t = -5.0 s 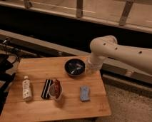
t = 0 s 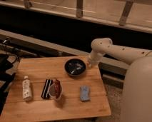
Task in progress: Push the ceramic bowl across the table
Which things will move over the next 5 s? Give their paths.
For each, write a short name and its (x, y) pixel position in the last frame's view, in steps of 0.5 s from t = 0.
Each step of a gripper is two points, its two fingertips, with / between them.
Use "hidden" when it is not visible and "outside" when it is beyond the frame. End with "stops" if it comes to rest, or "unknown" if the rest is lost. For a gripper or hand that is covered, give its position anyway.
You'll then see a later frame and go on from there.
dark ceramic bowl: (75, 68) (75, 68) (75, 68) (75, 68) (75, 68) (75, 68) (75, 68) (75, 68) (74, 68) (74, 67) (72, 67)
robot's right gripper: (87, 68)/(89, 69) (87, 68)/(89, 68) (86, 68)/(88, 68) (86, 68)/(87, 69) (85, 68)/(86, 69) (84, 68)/(85, 69) (85, 65)/(87, 66) (88, 65)/(89, 66) (89, 70)/(91, 70) (86, 69)/(88, 70) (84, 69)/(85, 70)

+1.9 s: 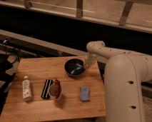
dark ceramic bowl: (75, 68) (75, 68) (75, 68) (75, 68) (75, 68) (74, 67) (72, 67) (70, 67) (69, 66) (68, 66) (67, 65)
robot's right gripper: (85, 68)/(87, 69) (84, 68)/(86, 69) (84, 67)/(86, 67) (87, 65)/(89, 65) (89, 69)/(90, 70) (87, 69)/(88, 70) (85, 69)/(86, 70) (83, 69)/(85, 70) (81, 69)/(82, 70) (79, 69)/(81, 70) (78, 69)/(80, 70)

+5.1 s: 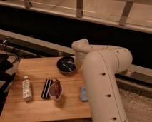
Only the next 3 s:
dark ceramic bowl: (67, 65) (65, 65) (63, 64) (62, 63) (61, 63) (60, 63) (59, 62)
robot's right gripper: (78, 69)/(79, 70) (77, 69)/(78, 69) (75, 68)/(77, 69) (73, 68)/(75, 69) (72, 69)/(73, 70) (70, 70)/(71, 70) (70, 70)/(71, 71)

